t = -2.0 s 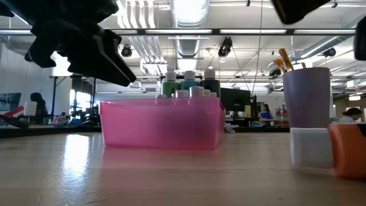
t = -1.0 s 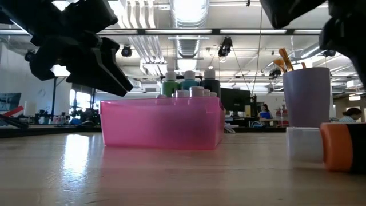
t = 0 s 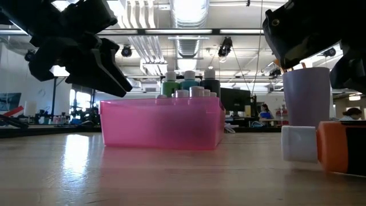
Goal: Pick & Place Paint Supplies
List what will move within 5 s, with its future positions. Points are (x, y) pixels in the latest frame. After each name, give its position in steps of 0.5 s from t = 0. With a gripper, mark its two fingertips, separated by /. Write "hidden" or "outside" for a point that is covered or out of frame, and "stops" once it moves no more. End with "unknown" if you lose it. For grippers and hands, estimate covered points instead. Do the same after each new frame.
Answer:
orange paint bottle with black stripes: (356, 148) (356, 148) (313, 118) (273, 77) (241, 20) (236, 6) stops
robot's left gripper: (131, 88)/(126, 92) (131, 88)/(126, 92) (131, 87)/(126, 92) (151, 57)/(145, 57) (158, 1)/outside (177, 6)/(172, 1) outside outside outside outside outside
robot's right gripper: outside outside outside/(355, 148) (286, 114)/(286, 110) (238, 33)/(242, 33) (242, 36)/(243, 34) (247, 28)/(246, 24) (248, 30)/(247, 26) stops

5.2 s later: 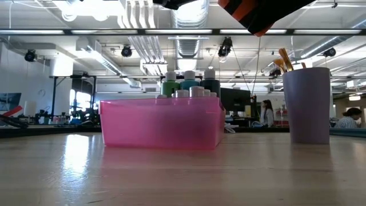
orange paint bottle with black stripes: (238, 5) (208, 29) (178, 53) (153, 78) (152, 106) (156, 116) stops
robot's left gripper: outside (214, 7)/(215, 4) (170, 32)/(170, 30) (151, 64)/(152, 63) (151, 90)/(153, 90) (159, 101)/(160, 102) (159, 101)/(161, 102) (160, 100)/(161, 102) (162, 99)/(163, 101) (166, 94)/(167, 97) (166, 85)/(167, 88)
robot's right gripper: (249, 31)/(248, 27) (250, 33)/(249, 27) (262, 40)/(262, 34) (259, 42)/(259, 36) (260, 44)/(260, 39) (262, 49)/(262, 44) (263, 50)/(263, 47) (263, 50)/(263, 47) (262, 51)/(262, 47) stops

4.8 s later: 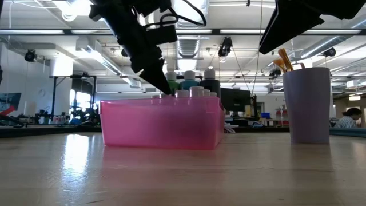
robot's left gripper: (167, 88)/(169, 92) (159, 74)/(160, 76) (112, 50)/(109, 49) (38, 16)/(25, 5) outside outside outside outside outside outside (65, 54)/(65, 54)
robot's right gripper: (261, 52)/(262, 47) (261, 53)/(262, 47) (261, 54)/(261, 47) (263, 59)/(264, 53) (267, 67)/(268, 64) (265, 67)/(266, 64) (264, 67)/(265, 64) (264, 69)/(265, 64) (263, 71)/(266, 65) (265, 76)/(267, 69) (265, 75)/(267, 71)

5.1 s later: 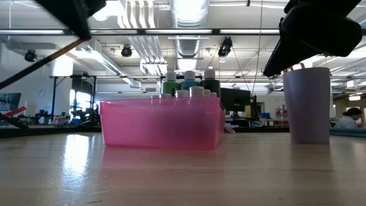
black-handled paintbrush: (32, 68) (100, 18) (142, 5) (169, 15) (191, 14) (203, 9) (201, 5) hidden hidden (156, 2) (175, 3)
robot's left gripper: (85, 39)/(85, 39) outside outside outside outside outside outside outside outside outside outside
robot's right gripper: (265, 74)/(266, 71) (267, 78)/(268, 76) (265, 80)/(266, 76) (296, 21)/(295, 21) outside outside outside outside outside outside outside

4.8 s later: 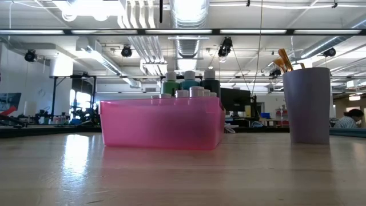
black-handled paintbrush: (161, 2) (197, 4) (232, 5) (266, 6) (287, 24) (296, 58) (301, 77) (305, 84) (308, 89) stops
robot's left gripper: outside outside outside (158, 3)/outside (156, 30)/(154, 26) (155, 33)/(153, 29) (155, 33)/(153, 29) (155, 33)/(153, 29) (155, 33)/(153, 29) (154, 35)/(152, 31) (154, 36)/(152, 33)
robot's right gripper: outside outside outside outside outside (286, 29)/(286, 30) (290, 55)/(291, 56) (292, 62)/(294, 63) (282, 22)/(285, 28) outside outside

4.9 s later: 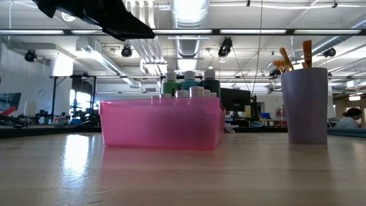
pink paint bottle with black stripes: hidden hidden hidden hidden hidden hidden hidden hidden hidden (363, 53) (266, 30)
robot's left gripper: (154, 36)/(152, 32) (152, 42)/(149, 39) (151, 45)/(148, 42) (149, 48)/(147, 44) stops
robot's right gripper: outside outside outside outside outside outside outside outside outside outside outside/(270, 8)

